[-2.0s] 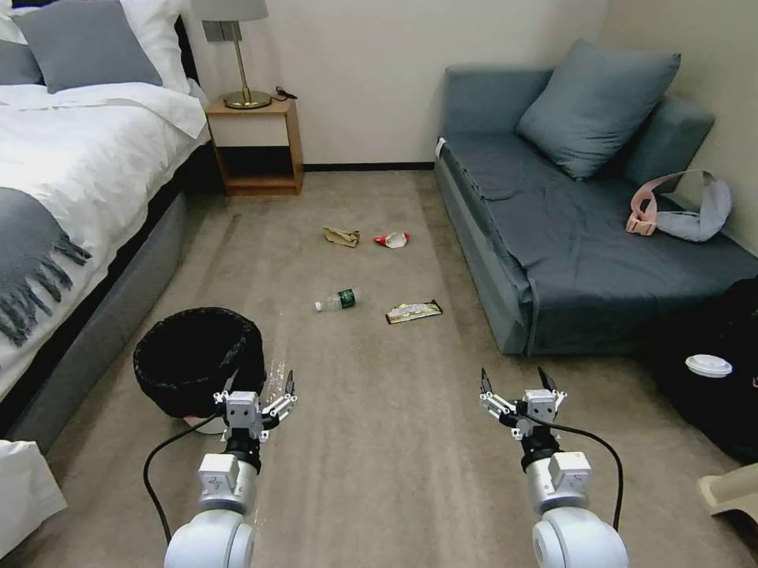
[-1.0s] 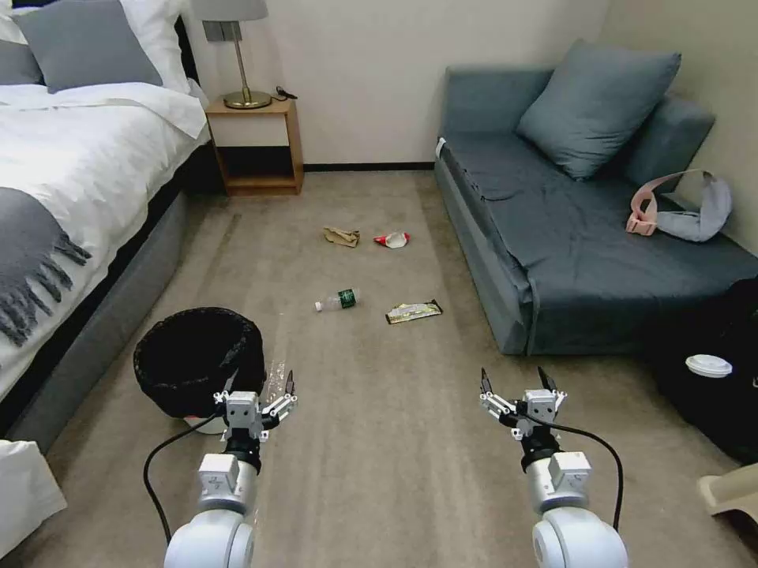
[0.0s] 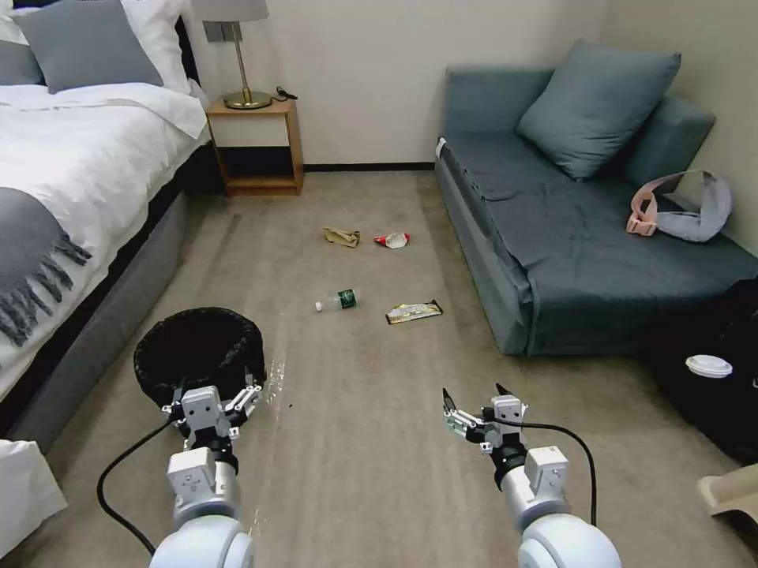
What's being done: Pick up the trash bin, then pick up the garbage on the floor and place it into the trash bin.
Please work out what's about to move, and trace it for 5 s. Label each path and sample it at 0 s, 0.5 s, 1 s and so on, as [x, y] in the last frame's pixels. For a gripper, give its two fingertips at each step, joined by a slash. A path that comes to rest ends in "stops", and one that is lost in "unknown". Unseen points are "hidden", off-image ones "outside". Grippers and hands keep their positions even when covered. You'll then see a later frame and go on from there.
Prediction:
trash bin with black liner: [199, 369] [200, 369] [202, 369] [203, 368] [205, 368] [206, 368] [207, 367] [209, 367] [198, 370] [168, 385] [146, 400]
robot's left gripper: [187, 385]/[250, 372] [176, 396]/[235, 382] [150, 395]/[207, 378] [103, 379]/[152, 352] [109, 376]/[151, 347] [130, 384]/[167, 357] [141, 393]/[175, 367] [157, 390]/[172, 379] [147, 388]/[148, 388] [107, 393]/[108, 392] [61, 408]/[62, 407]
robot's right gripper: [499, 389]/[446, 393] [522, 359]/[471, 377] [522, 370]/[473, 385] [522, 373]/[474, 388] [520, 376]/[473, 391] [518, 380]/[471, 394] [516, 380]/[469, 395] [514, 378]/[467, 394] [510, 384]/[463, 400] [503, 387]/[456, 400] [500, 389]/[453, 397]

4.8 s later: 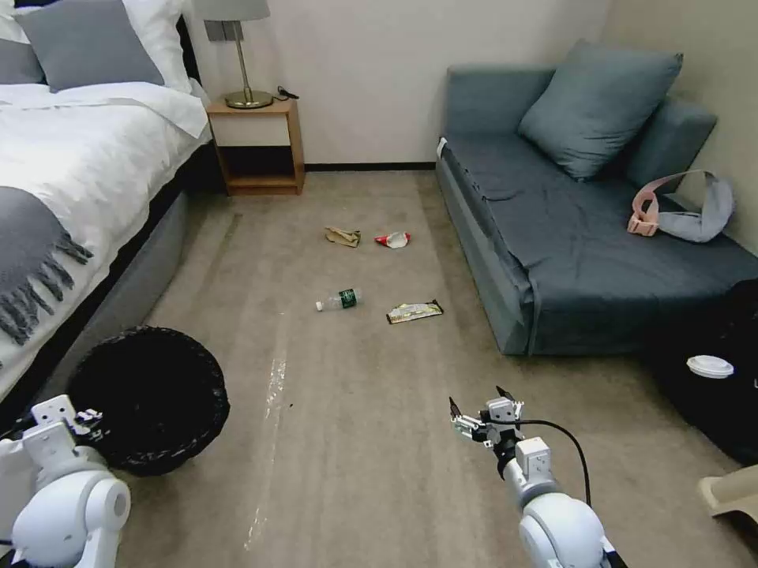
trash bin with black liner: [148, 400] [143, 401] [153, 401] [156, 404] [159, 406] [162, 408] [163, 410] stops
clear plastic bottle with green label: [338, 301] [338, 301] [338, 301] [338, 301] [338, 302] [339, 305] [338, 317] [337, 329] [336, 342] [334, 357] [331, 378]
yellow and silver snack wrapper: [415, 311] [415, 311] [415, 311] [415, 312] [415, 313] [416, 317] [417, 329] [418, 342] [420, 356] [422, 373] [424, 394]
robot's left gripper: [69, 410]/[70, 410] [65, 411]/[67, 411] [76, 414]/[77, 413] [81, 418]/[83, 418] [85, 417]/[86, 416] [87, 419]/[88, 419] [90, 421]/[91, 420] [90, 423]/[91, 422] stops

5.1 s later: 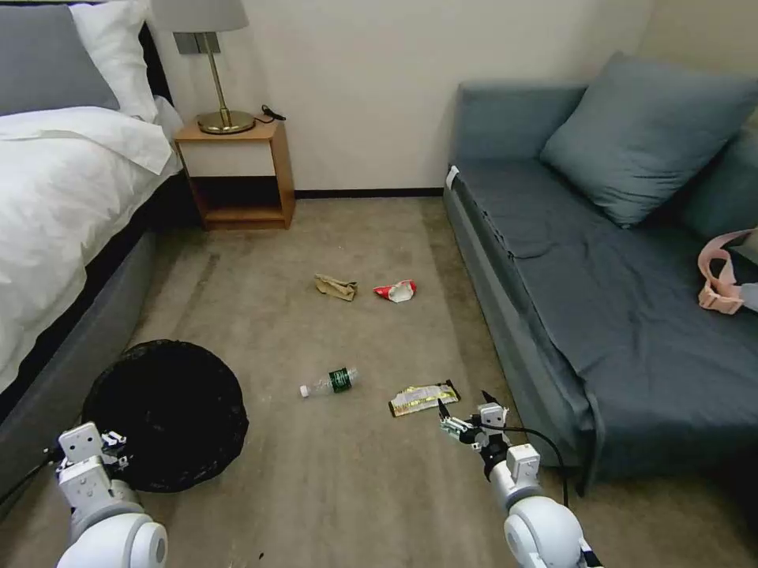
trash bin with black liner: [166, 415] [165, 419] [165, 417] [167, 417] [164, 420] [159, 425] [149, 431] stops
clear plastic bottle with green label: [330, 382] [326, 405] [323, 436] [320, 454] stops
yellow and silver snack wrapper: [424, 399] [425, 421] [428, 455] [431, 473] stops
robot's left gripper: [92, 428]/[93, 428] [93, 432]/[94, 431] [94, 429]/[96, 428] [97, 430]/[98, 430] [92, 433]/[93, 432] [88, 439]/[90, 438] [75, 446]/[76, 445] stops
robot's right gripper: [485, 395]/[441, 403] [469, 384]/[427, 398] [461, 388]/[420, 404] [452, 389]/[412, 407] [450, 381]/[413, 403] [429, 367]/[399, 396] [373, 354]/[348, 387] [352, 383]/[335, 422] [334, 418]/[323, 461] [338, 431]/[331, 473] [338, 434]/[332, 476]

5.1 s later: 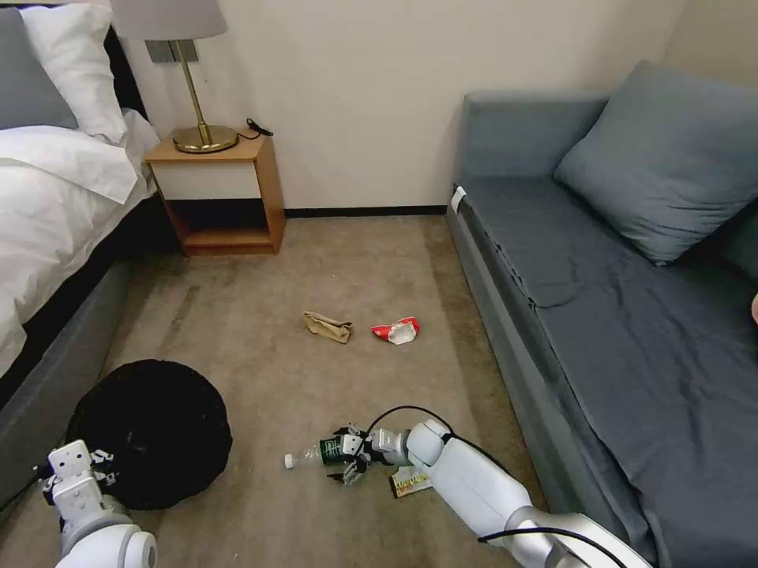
trash bin with black liner: [149, 434] [150, 435] [149, 437] [154, 438] [158, 436] [163, 435] [169, 434] [179, 435] [185, 437] [182, 440] [181, 443]
clear plastic bottle with green label: [320, 453] [320, 454] [322, 453] [328, 438] [315, 338] [243, 348] [155, 386] [192, 406] [206, 414] [185, 463] [185, 463]
robot's left gripper: [77, 448]/[78, 447] [77, 450]/[78, 450] [77, 451]/[78, 451] [82, 451]/[83, 451] [85, 448]/[86, 448] [92, 447]/[93, 447] [101, 446]/[102, 446] [110, 448]/[111, 447] [116, 449]/[117, 448] [113, 453]/[114, 453] [112, 456]/[113, 455]
robot's right gripper: [338, 434]/[332, 475] [335, 446]/[333, 464] [339, 452]/[338, 460] [341, 433]/[339, 440] [333, 338]/[330, 345] [270, 324]/[267, 332] [185, 384]/[182, 395] [213, 408]/[209, 418] [230, 406]/[220, 432] [234, 397]/[216, 448] [234, 370]/[214, 419]

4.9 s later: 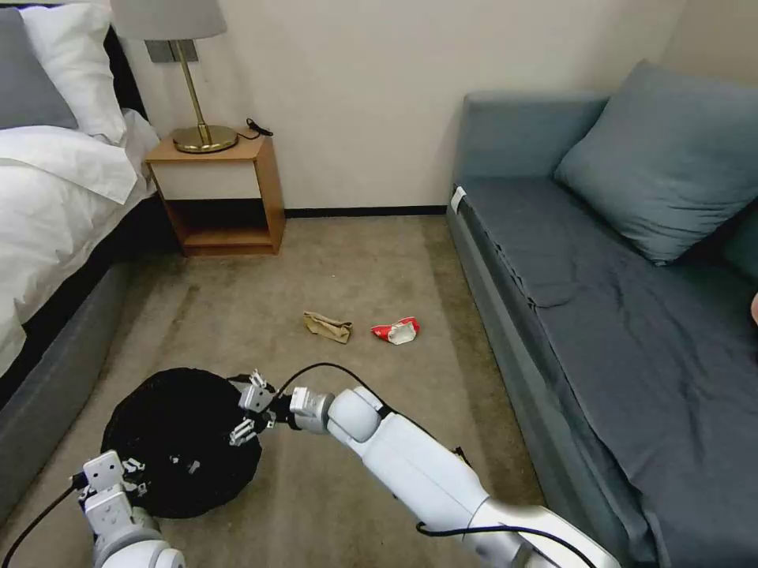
yellow and silver snack wrapper: [431, 473] [431, 473] [431, 473] [431, 473] [431, 473] [431, 473] [431, 473] [431, 472] [428, 468] [425, 464] [424, 458]
robot's left gripper: [112, 455]/[113, 455] [110, 459]/[111, 458] [106, 464]/[106, 463] [98, 468]/[99, 468] [104, 468]/[105, 467] [98, 464]/[99, 464] [103, 461]/[104, 460] stops
robot's right gripper: [232, 380]/[213, 430] [249, 329]/[228, 374] [314, 289]/[289, 324] [391, 310]/[369, 340] [423, 384]/[405, 418] [435, 426]/[420, 465] [444, 449]/[433, 492] [451, 449]/[440, 491] [451, 448]/[441, 488] [443, 448]/[435, 480] [439, 461]/[435, 475]

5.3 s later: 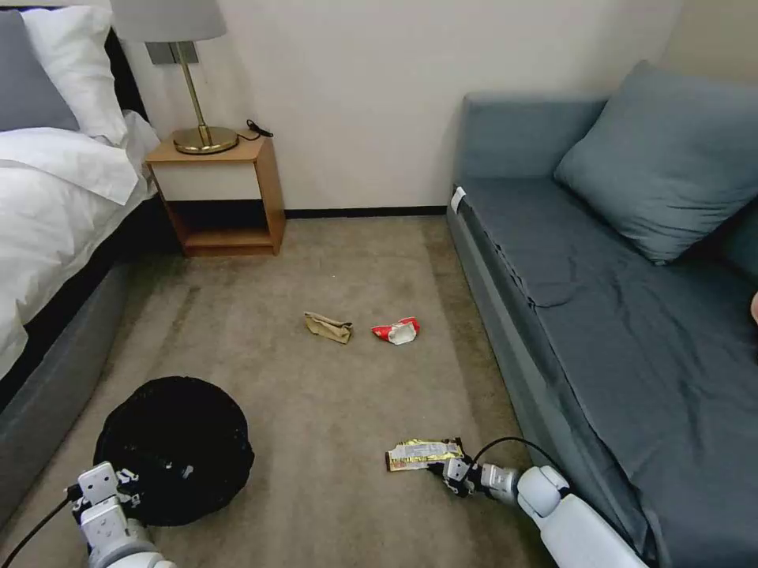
clear plastic bottle with green label: [179, 469] [179, 469] [179, 469] [179, 468] [180, 466] [181, 463] [182, 456] [183, 453] stops
robot's right gripper: [436, 469]/[436, 470] [439, 470]/[439, 470] [442, 469]/[442, 469] [439, 459]/[439, 460] [437, 444]/[437, 444] [441, 456]/[441, 456] [447, 453]/[441, 477] [452, 445]/[441, 486] [458, 440]/[446, 480] stops

